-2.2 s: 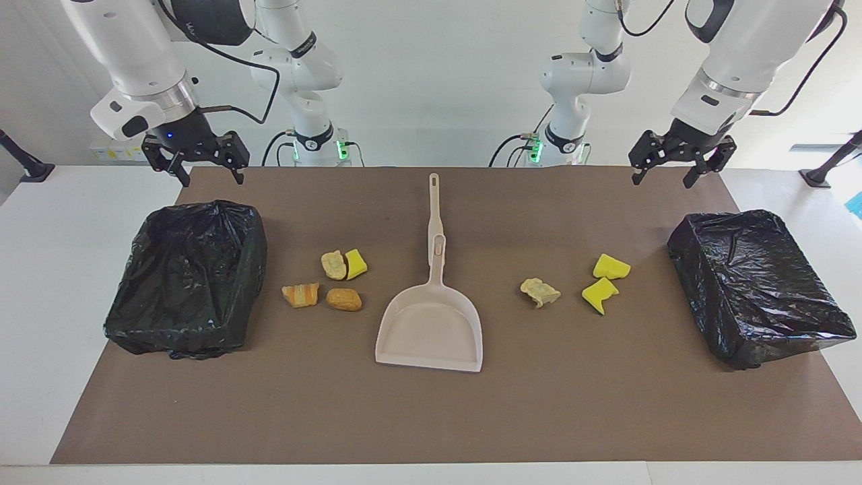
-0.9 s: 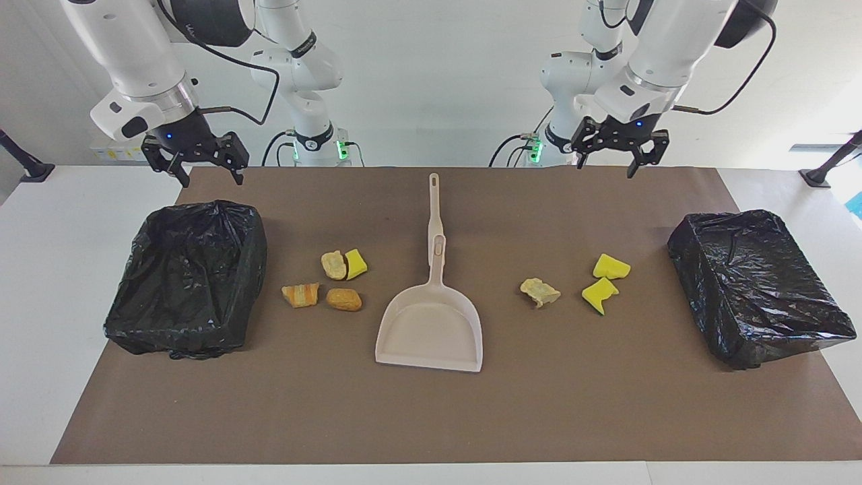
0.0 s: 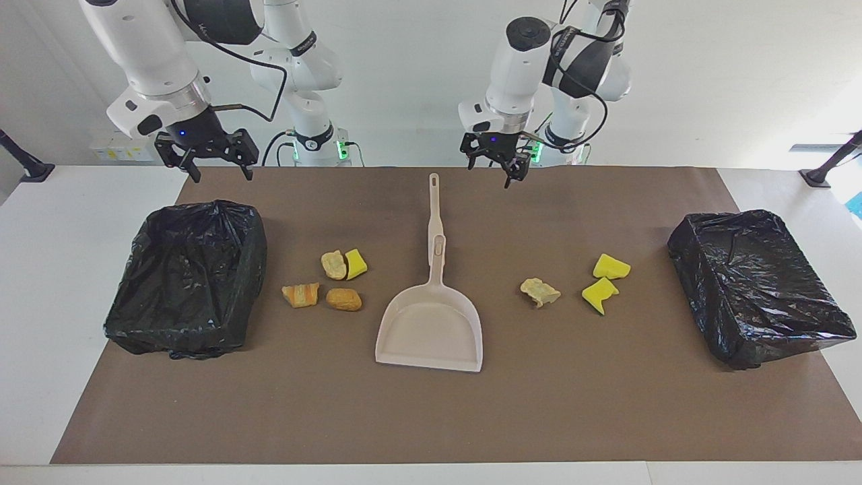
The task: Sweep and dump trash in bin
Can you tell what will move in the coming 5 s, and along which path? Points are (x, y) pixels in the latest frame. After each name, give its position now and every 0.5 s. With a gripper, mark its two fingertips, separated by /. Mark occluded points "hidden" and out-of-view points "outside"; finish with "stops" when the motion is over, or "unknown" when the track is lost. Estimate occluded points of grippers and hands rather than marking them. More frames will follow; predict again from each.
beige dustpan: (430, 315) (430, 315) (430, 315) (430, 315) (430, 315) (430, 315) (426, 318) (427, 323) (430, 324) (433, 297) (434, 274)
beige hand brush: (435, 221) (435, 221) (435, 221) (435, 221) (435, 221) (432, 223) (452, 220) (501, 232) (564, 253) (639, 270) (641, 277)
robot's left gripper: (473, 170)/(507, 186) (433, 178)/(463, 192) (422, 188)/(452, 198) (417, 192)/(446, 200) (422, 198)/(438, 203) (431, 199)/(440, 201) (453, 189)/(462, 190) (487, 196)/(497, 198) (563, 214)/(574, 216) (630, 227)/(641, 227) (629, 240)/(639, 240)
robot's right gripper: (200, 179)/(248, 177) (269, 195)/(316, 195) (351, 228)/(393, 232) (417, 256)/(456, 260) (426, 262)/(463, 268) (424, 256)/(455, 261) (430, 257)/(444, 260) (427, 265)/(440, 265) (383, 268)/(395, 262) (366, 273)/(372, 261) (377, 260)/(380, 249)

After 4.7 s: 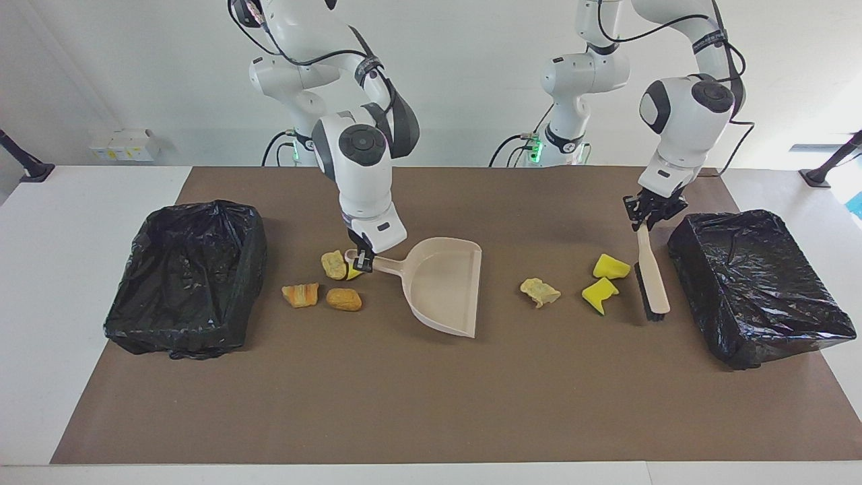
beige hand brush: (649, 271) (632, 280) (577, 282) (512, 269) (480, 249) (546, 244) (568, 245) (561, 246) (524, 256) (462, 240) (480, 246)
pale croissant piece: (540, 291) (539, 291) (529, 294) (477, 271) (450, 256) (448, 257) (449, 260) (451, 261) (451, 261) (434, 268) (435, 271)
yellow sponge piece: (612, 267) (604, 265) (568, 256) (563, 256) (562, 256) (562, 256) (554, 256) (543, 256) (503, 264) (452, 264) (459, 268)
notched yellow sponge piece: (599, 294) (596, 295) (555, 303) (487, 286) (456, 271) (466, 275) (471, 278) (471, 279) (471, 279) (440, 288) (440, 290)
robot's left gripper: (636, 230)/(646, 229) (619, 241)/(629, 241) (569, 244)/(579, 245) (516, 236)/(526, 239) (470, 213)/(479, 216) (544, 203)/(554, 204) (588, 200)/(597, 199) (558, 207)/(567, 206) (505, 222)/(514, 221) (454, 204)/(463, 206) (473, 210)/(483, 211)
robot's right gripper: (368, 271)/(371, 259) (375, 261)/(378, 250) (376, 264)/(378, 253) (386, 264)/(389, 254) stops

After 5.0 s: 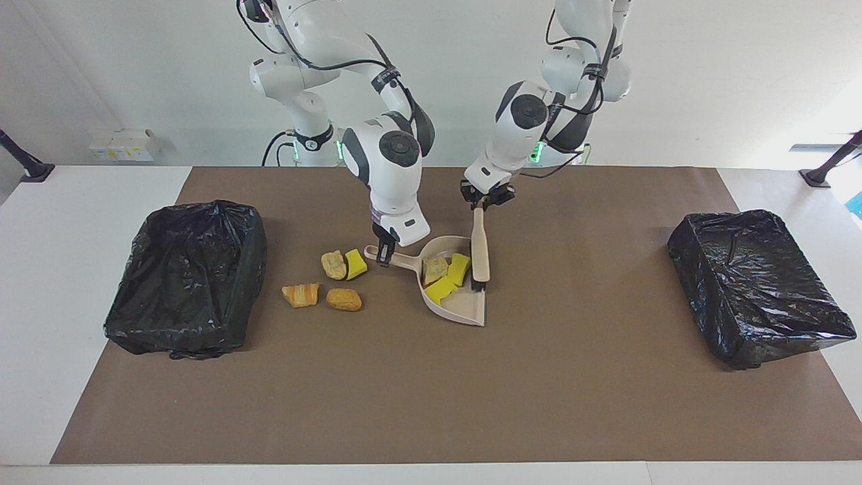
beige dustpan: (442, 278) (441, 281) (410, 279) (337, 268) (254, 247) (172, 229) (123, 231) (114, 233) (110, 233) (105, 232) (111, 213)
beige hand brush: (480, 247) (507, 237) (493, 211) (470, 197) (461, 196) stops
pale croissant piece: (435, 271) (434, 272) (399, 267) (326, 255) (244, 234) (161, 216) (118, 219) (156, 229) (183, 239) (209, 248) (224, 253)
yellow sponge piece: (459, 268) (464, 273) (432, 271) (361, 261) (277, 241) (195, 222) (154, 228) (187, 245) (181, 250) (174, 254) (171, 256)
notched yellow sponge piece: (440, 290) (439, 292) (399, 289) (322, 281) (237, 262) (152, 243) (109, 245) (140, 254) (146, 263) (152, 272) (155, 278)
robot's left gripper: (473, 210)/(482, 211) (498, 201)/(507, 202) (489, 178)/(498, 178) (457, 163)/(466, 163) (448, 166)/(457, 166) (438, 165)/(466, 164) (470, 185)/(503, 186) (561, 210)/(599, 215) (637, 208)/(682, 209) (661, 184)/(707, 184) (655, 183)/(701, 183)
robot's right gripper: (385, 265)/(387, 255) (384, 267)/(387, 256) (348, 255)/(354, 245) (264, 240)/(273, 229) (174, 220)/(184, 208) (86, 201)/(97, 190) (23, 202)/(33, 191) (11, 205)/(19, 193) (10, 206)/(18, 194) outside/(3, 187) (7, 171)/(17, 158)

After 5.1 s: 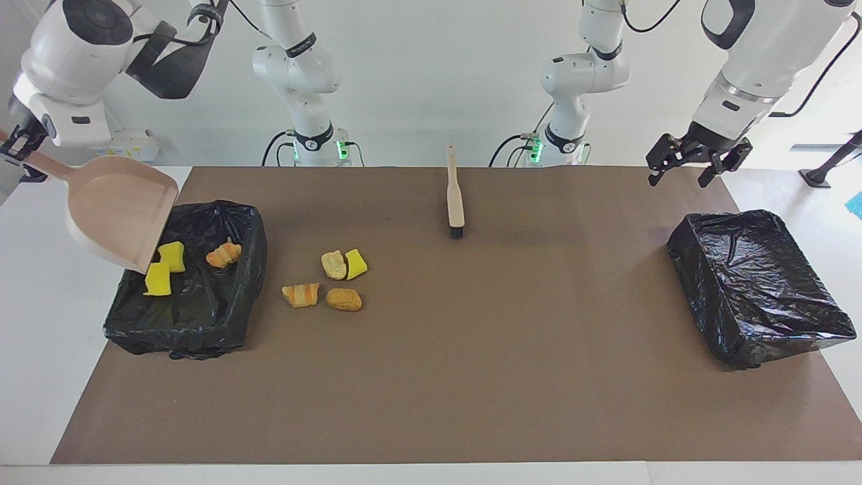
beige dustpan: (113, 207) (205, 223) (326, 266) (409, 313) (466, 304) (474, 310) stops
robot's left gripper: (655, 183)/(701, 183) (657, 173)/(703, 174) (661, 166)/(707, 166) stops
robot's right gripper: (13, 162)/(23, 149) (123, 167)/(137, 158) (281, 196)/(295, 192) (394, 247)/(409, 247) (457, 247)/(470, 247) (462, 252)/(475, 252) (453, 253)/(482, 253) (431, 212)/(469, 212) (443, 181)/(477, 178) (441, 178)/(472, 175) (436, 167)/(465, 164)

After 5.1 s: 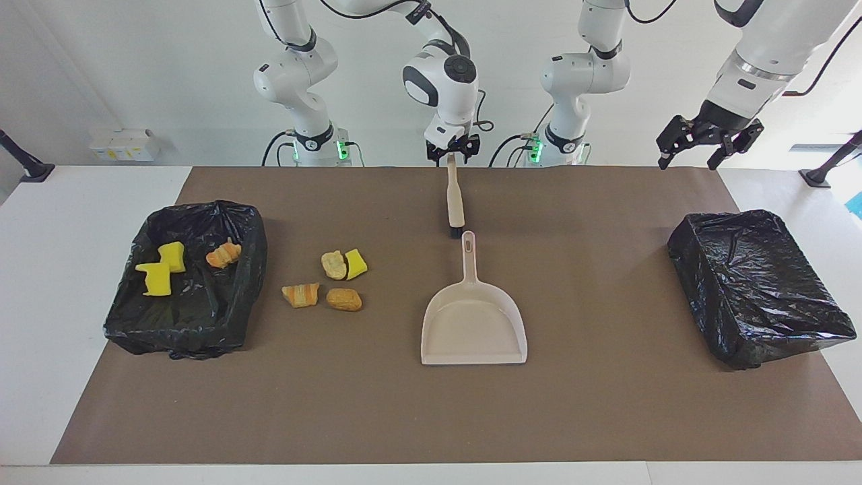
beige dustpan: (473, 311) (473, 311) (473, 311) (473, 311) (473, 311) (473, 311) (470, 317) (480, 324) (488, 309) (468, 271) (451, 268)
beige hand brush: (455, 195) (459, 194) (448, 201) (399, 219) (334, 244) (299, 254) (308, 259) (334, 251) (340, 240) (339, 229) (360, 226)
small yellow sponge piece: (356, 264) (356, 264) (356, 264) (356, 264) (356, 264) (356, 264) (361, 263) (377, 260) (388, 256) stops
pale bread chunk: (333, 264) (333, 264) (333, 264) (333, 264) (333, 264) (333, 264) (340, 264) (358, 262) (369, 260) (369, 260) (380, 260)
striped croissant piece: (300, 294) (300, 294) (300, 294) (300, 294) (300, 294) (300, 294) (313, 291) (344, 285) (361, 283) stops
golden bread roll: (345, 299) (345, 299) (345, 299) (345, 299) (345, 299) (345, 299) (350, 300) (363, 304) stops
robot's left gripper: (664, 166)/(710, 166) (664, 166)/(710, 166) (635, 178)/(682, 181) (559, 227)/(603, 236) (481, 254)/(520, 262) (446, 254)/(480, 261) (462, 262)/(475, 264) (510, 276)/(522, 282) (547, 267)/(555, 278) (520, 249)/(524, 260) (500, 244)/(504, 254)
robot's right gripper: (438, 165)/(464, 162) (444, 167)/(458, 165) (443, 172)/(452, 171) (400, 177)/(410, 177) (327, 206)/(337, 207) (283, 209)/(294, 210) (301, 217)/(312, 218) (345, 209)/(355, 208) (324, 193)/(335, 193) (331, 185)/(341, 185) (357, 185)/(367, 185)

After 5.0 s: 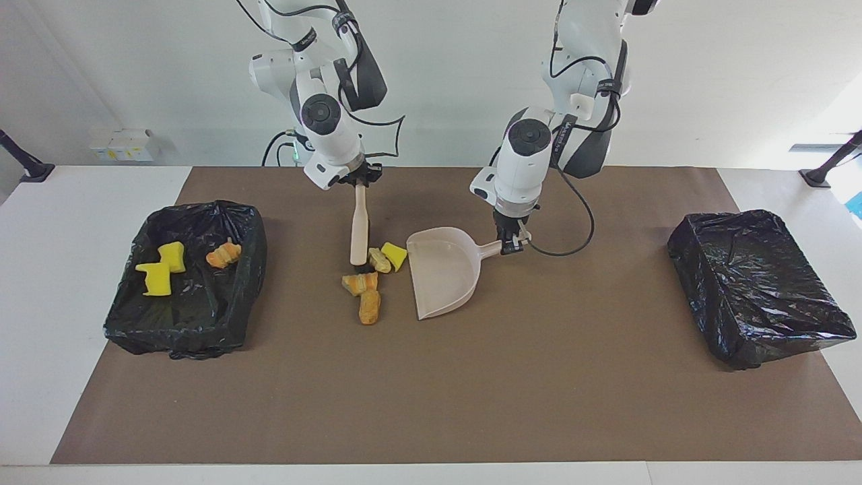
beige dustpan: (451, 268) (437, 269) (433, 277) (443, 283) (442, 279) (438, 278) (435, 278) (440, 280) (465, 289) (502, 292) (527, 290)
beige hand brush: (360, 226) (389, 224) (385, 222) (343, 260) (344, 279) (379, 268) (404, 252) (398, 236) (380, 219) (403, 209) (422, 207)
small yellow sponge piece: (393, 256) (429, 253) (435, 260) (447, 265) (448, 261) (443, 260) (440, 261) (443, 264) (469, 274) (506, 275) (529, 272)
pale bread chunk: (380, 260) (409, 260) (405, 268) (426, 273) (428, 269) (422, 269) (421, 268) (424, 267) (451, 275) (487, 276) (510, 273)
striped croissant piece: (360, 283) (360, 283) (360, 283) (360, 283) (364, 282) (382, 275) (395, 270) (415, 275) (438, 285) (473, 286) (497, 283)
golden bread roll: (369, 306) (369, 306) (369, 306) (369, 306) (374, 304) (395, 298) (412, 297) (423, 299) (451, 310) (487, 313) (512, 313)
robot's left gripper: (500, 244)/(504, 254) (482, 242)/(487, 252) (477, 251)/(482, 261) (493, 257)/(498, 267) (494, 250)/(499, 260) (487, 249)/(492, 259) (481, 255)/(486, 265) (488, 262)/(492, 273) (514, 274)/(517, 286) (554, 278)/(558, 290) (619, 273)/(624, 286)
robot's right gripper: (357, 185)/(366, 185) (387, 182)/(396, 182) (387, 177)/(397, 177) (331, 214)/(342, 214) (327, 236)/(338, 234) (368, 226)/(378, 224) (409, 208)/(419, 207) (399, 188)/(409, 188) (364, 173)/(375, 173) (398, 161)/(408, 161) (426, 169)/(436, 169)

